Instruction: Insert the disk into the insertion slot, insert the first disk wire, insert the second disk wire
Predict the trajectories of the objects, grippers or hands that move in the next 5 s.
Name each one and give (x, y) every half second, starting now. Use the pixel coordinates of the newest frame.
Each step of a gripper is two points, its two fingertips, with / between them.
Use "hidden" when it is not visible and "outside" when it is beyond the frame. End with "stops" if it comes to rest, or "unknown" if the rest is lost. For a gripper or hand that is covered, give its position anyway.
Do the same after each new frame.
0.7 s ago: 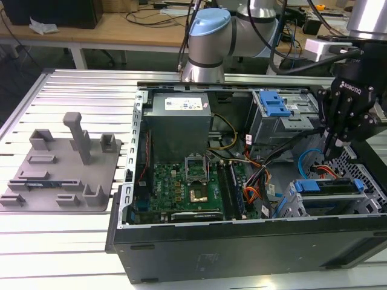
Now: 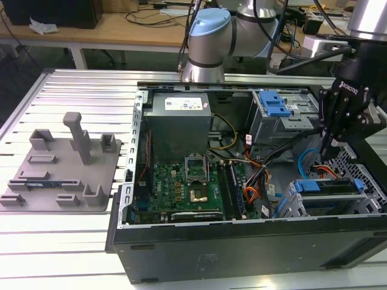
blue SATA cable: (308, 158) (307, 157) (308, 158) (309, 160) (312, 163) stops
gripper: (328, 154)/(330, 156) (327, 153)/(328, 155) (329, 154)/(330, 156) (330, 157)/(332, 159) (337, 171)/(339, 174) (332, 165)/(334, 168) (333, 168)/(335, 170) (333, 167)/(335, 170) (334, 168)/(336, 172) (335, 170)/(337, 173) (336, 172)/(338, 175)

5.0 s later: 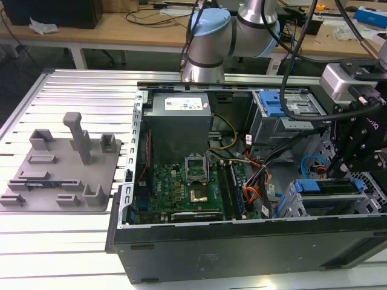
gripper: (336, 172)/(338, 175) (336, 173)/(338, 176) (337, 173)/(338, 177) (337, 173)/(339, 177) (337, 174)/(339, 177) (337, 175)/(339, 178) (337, 176)/(338, 179) (336, 177)/(338, 180) (335, 179)/(337, 182) (333, 176)/(338, 186) (338, 169)/(344, 180)

